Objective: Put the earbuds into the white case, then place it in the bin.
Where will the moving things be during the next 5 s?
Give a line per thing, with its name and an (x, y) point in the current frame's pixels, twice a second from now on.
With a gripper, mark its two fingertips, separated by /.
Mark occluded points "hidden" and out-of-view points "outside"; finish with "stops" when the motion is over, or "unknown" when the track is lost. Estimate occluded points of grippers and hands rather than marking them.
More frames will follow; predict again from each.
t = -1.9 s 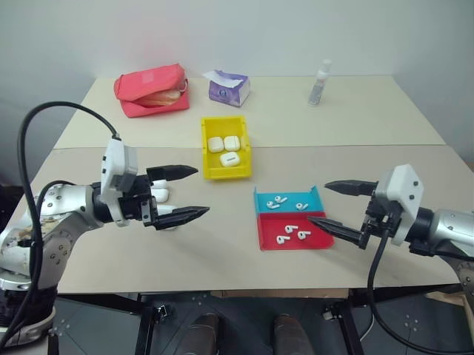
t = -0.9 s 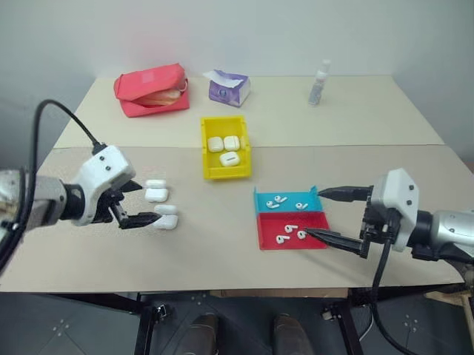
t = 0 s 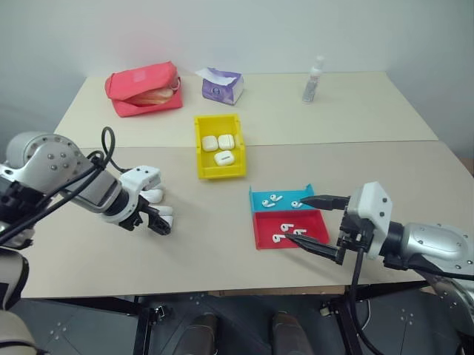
white earbud charging case: (161, 218) (161, 218) (159, 220) (158, 220) (172, 196) (190, 167) (208, 138) (231, 149) (244, 162) (230, 180) (213, 202)
left gripper: (150, 212)/(170, 232) (153, 214)/(179, 223) (150, 217)/(178, 225) (148, 219)/(175, 225) (164, 194)/(189, 205) (185, 163)/(208, 179) (205, 132)/(227, 153) (238, 138)/(246, 170) (254, 149)/(257, 186) (238, 168)/(241, 202) (217, 191)/(220, 221)
right gripper: (299, 200)/(284, 235) (295, 199)/(280, 234) (295, 201)/(281, 235) (293, 204)/(278, 237) (297, 200)/(282, 234) (303, 196)/(287, 230) (308, 191)/(292, 226) (309, 187)/(297, 223) (310, 186)/(301, 223) (303, 195)/(296, 230) (297, 195)/(291, 233)

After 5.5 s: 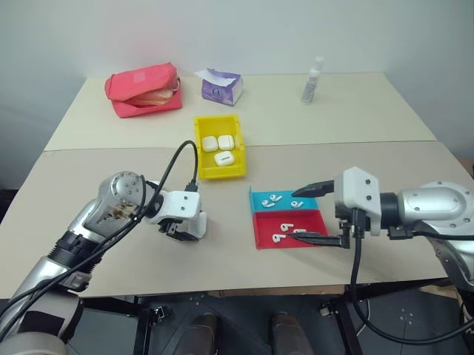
white earbud charging case: (196, 225) (199, 226) (199, 226) (197, 229) (225, 188) (247, 165) (253, 166) (252, 169) (250, 171) (253, 153) (272, 146)
white earbud: (298, 233) (298, 233) (298, 233) (298, 233) (298, 233) (298, 233) (298, 233) (298, 233) (301, 233) (305, 173) (312, 105)
left gripper: (196, 214)/(199, 240) (195, 209)/(198, 245) (195, 209)/(198, 246) (192, 216)/(197, 245) (226, 179)/(229, 208) (252, 159)/(257, 191) (257, 160)/(263, 193) (256, 164)/(262, 197) (255, 165)/(261, 199) (256, 148)/(264, 180) (275, 143)/(284, 175)
right gripper: (291, 195)/(286, 235) (290, 194)/(285, 234) (291, 196)/(285, 235) (291, 198)/(285, 237) (298, 201)/(293, 237) (301, 211)/(297, 238) (300, 220)/(298, 242) (300, 224)/(298, 241) (300, 230)/(299, 237) (305, 167)/(299, 176) (314, 96)/(304, 105)

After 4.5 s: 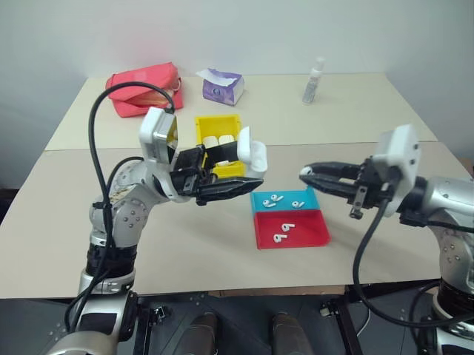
white earbud charging case: (253, 153) (272, 146) (276, 147) (276, 152) (277, 144) (267, 131) (251, 127) (236, 124) (232, 123) stops
white earbud: (305, 173) (312, 105) (288, 120) (284, 136) (282, 137) (272, 126) (255, 120) (239, 116) (233, 115) stops
left gripper: (256, 148)/(264, 180) (275, 143)/(284, 175) (278, 144)/(287, 176) (279, 148)/(287, 179) (279, 141)/(286, 173) (269, 128)/(280, 157) (253, 124)/(268, 150) (237, 121)/(255, 146) (232, 120)/(250, 146) stops
right gripper: (305, 167)/(299, 176) (314, 96)/(304, 105) (291, 110)/(281, 120) (285, 126)/(276, 136) (284, 122)/(272, 156) (322, 115)/(303, 147) (294, 156)/(292, 179) (271, 180)/(274, 197) (265, 188)/(268, 200) (264, 192)/(267, 200) (270, 190)/(271, 197)

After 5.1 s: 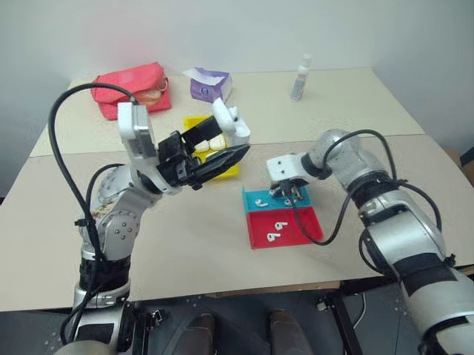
white earbud charging case: (232, 123) (252, 116) (267, 113) (270, 117) (270, 118) (268, 124) (270, 139) (273, 155) (255, 145) (223, 126) (225, 139)
white earbud: (233, 115) (255, 108) (271, 106) (273, 110) (273, 110) hidden hidden hidden hidden hidden hidden
white earbud: (273, 193) (298, 134) (301, 102) (285, 112) (279, 119) hidden hidden hidden hidden hidden hidden
left gripper: (232, 120)/(250, 146) (253, 113)/(270, 140) (268, 111)/(283, 139) (271, 115)/(285, 143) (270, 115)/(286, 142) (269, 120)/(283, 148) (271, 133)/(283, 160) (274, 145)/(284, 172) (251, 140)/(266, 157) (212, 127)/(236, 131) (212, 130)/(238, 142)
right gripper: (271, 189)/(272, 196) (299, 127)/(294, 135) (306, 92)/(297, 102) (290, 102)/(281, 112) (280, 106)/(272, 119) (272, 113)/(265, 129) (262, 126)/(257, 137) (252, 138)/(248, 144) (272, 145)/(268, 150) (290, 155)/(287, 158) (292, 162)/(290, 165)

